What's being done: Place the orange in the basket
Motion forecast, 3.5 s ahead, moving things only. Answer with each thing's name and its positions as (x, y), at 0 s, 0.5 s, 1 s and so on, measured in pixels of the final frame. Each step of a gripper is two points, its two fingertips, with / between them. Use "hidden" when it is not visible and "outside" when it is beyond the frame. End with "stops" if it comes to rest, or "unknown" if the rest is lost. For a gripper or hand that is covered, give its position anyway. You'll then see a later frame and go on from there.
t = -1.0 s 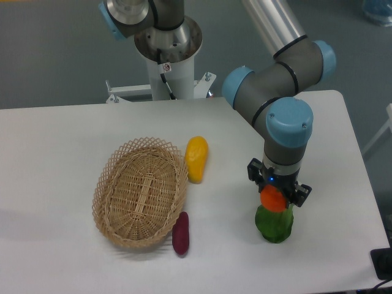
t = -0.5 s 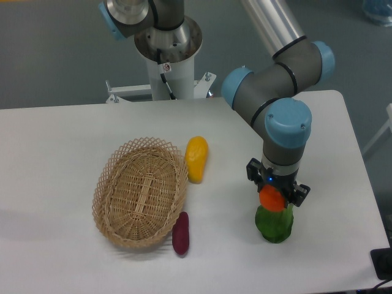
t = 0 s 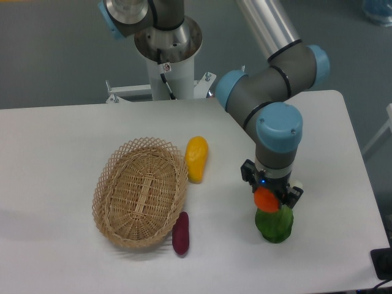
orange: (267, 198) (244, 202) (191, 190) (179, 191) (166, 192) (158, 201) stops
gripper: (276, 203)/(260, 193) (252, 207)/(235, 196) (200, 193)/(186, 181) (171, 199)/(158, 186) (161, 198)/(141, 176) (184, 210)/(158, 192) (264, 198)/(231, 185) (311, 190)/(276, 176)

